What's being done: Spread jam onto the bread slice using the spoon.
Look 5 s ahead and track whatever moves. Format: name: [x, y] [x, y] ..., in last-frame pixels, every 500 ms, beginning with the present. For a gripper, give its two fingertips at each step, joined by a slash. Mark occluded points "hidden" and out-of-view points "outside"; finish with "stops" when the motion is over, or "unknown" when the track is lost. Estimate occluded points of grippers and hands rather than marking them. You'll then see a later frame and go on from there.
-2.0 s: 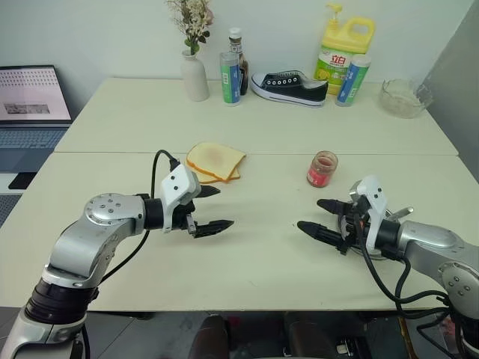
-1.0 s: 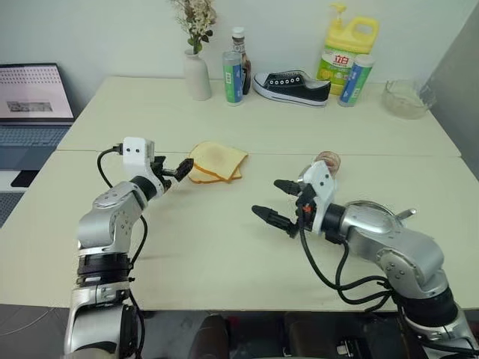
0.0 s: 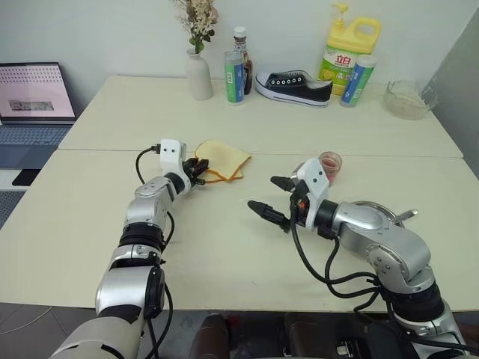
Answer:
bread slice: [222, 159] [240, 166] [257, 206] [256, 220] stops
metal spoon: [382, 221] [382, 221] [382, 221] [382, 221] [382, 221] [382, 220] [382, 220] [381, 219] [381, 207] [380, 187] [379, 167]
left gripper: [199, 160]/[208, 162] [226, 150]/[231, 153] [249, 176]/[251, 179] [253, 189]/[256, 191] [249, 181]/[256, 193] [247, 176]/[258, 204] [267, 185]/[272, 218] [286, 195]/[287, 233] [287, 194]/[288, 233] [284, 191]/[286, 229] [281, 187]/[284, 224]
right gripper: [270, 179]/[248, 203] [296, 193]/[276, 218] [313, 206]/[295, 233] [313, 212]/[295, 239] [325, 211]/[304, 236] [348, 211]/[330, 230] [370, 206]/[361, 220] [391, 201]/[392, 209] [392, 187]/[395, 193] [389, 167]/[392, 172] [386, 147]/[388, 152]

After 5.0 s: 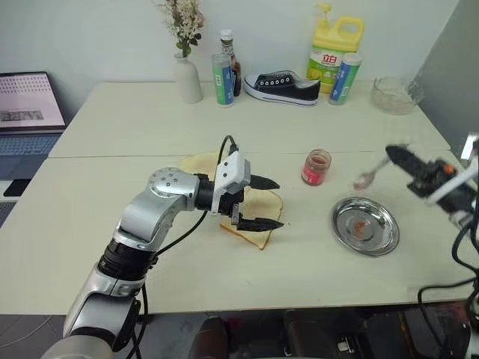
metal spoon: [379, 167] [360, 149] [340, 153] [329, 155] [339, 151] [343, 150] [345, 148] [348, 145] [338, 147] stops
left gripper: [281, 187]/[284, 224] [275, 173]/[286, 207] [274, 166]/[288, 196] [272, 162]/[290, 189] stops
right gripper: [386, 147]/[388, 152] [364, 130]/[363, 135] [342, 136]/[338, 140] [335, 142]/[329, 145] [351, 137]/[345, 138] [356, 135]/[350, 136] [362, 135]/[356, 135] [367, 130]/[361, 130] [347, 129]/[341, 132] [350, 132]/[344, 134] [354, 135]/[348, 136]

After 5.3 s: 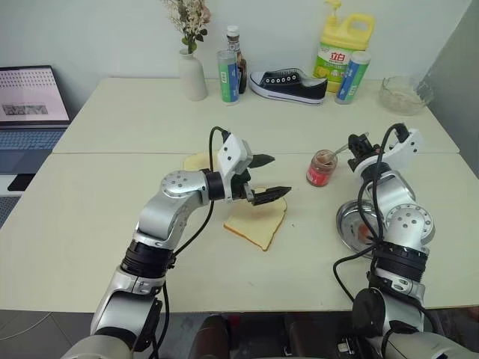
metal spoon: [342, 149] [345, 146] [344, 138] [313, 143] [267, 176] [263, 182] [262, 192] [272, 193] [269, 185] [269, 183] [273, 180]
left gripper: [275, 159]/[292, 188] [276, 158]/[292, 188] [274, 158]/[289, 189] [253, 174]/[266, 206] [221, 209]/[233, 244] [220, 209]/[233, 243] [221, 206]/[235, 240] [223, 202]/[236, 236] [223, 201]/[237, 235] [226, 201]/[240, 235] [230, 201]/[243, 235]
right gripper: [356, 137]/[350, 137] [361, 136]/[355, 135] [363, 127]/[357, 126] [326, 127]/[322, 126] [266, 155]/[263, 158] [263, 162]/[258, 165] [263, 171]/[259, 175] [275, 172]/[270, 175] [272, 165]/[267, 168] [271, 164]/[266, 167] [276, 161]/[271, 164]

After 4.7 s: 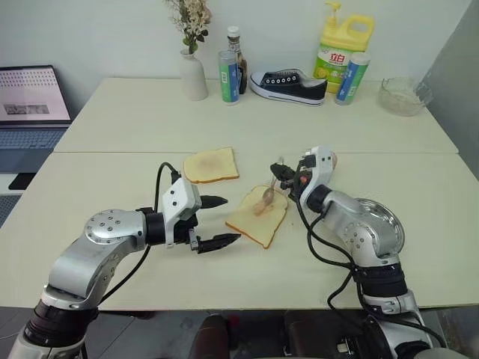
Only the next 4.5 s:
metal spoon: [273, 184] [273, 178] [276, 190] [288, 189] [274, 195] [276, 194] [295, 185] [335, 186] [373, 205] [384, 213]
left gripper: [228, 201]/[242, 235] [231, 201]/[243, 235] [232, 201]/[244, 235] [233, 199]/[246, 233] [234, 198]/[247, 232] [239, 198]/[250, 233] [249, 198]/[259, 234] [276, 195]/[282, 234] [304, 204]/[306, 243] [309, 203]/[311, 243]
right gripper: [275, 165]/[270, 168] [276, 159]/[272, 162] [279, 171]/[274, 174] [291, 170]/[287, 172] [276, 176]/[273, 179] [280, 174]/[276, 177] [300, 163]/[298, 167] [344, 164]/[341, 168] [387, 189]/[382, 192] [392, 192]/[392, 202]

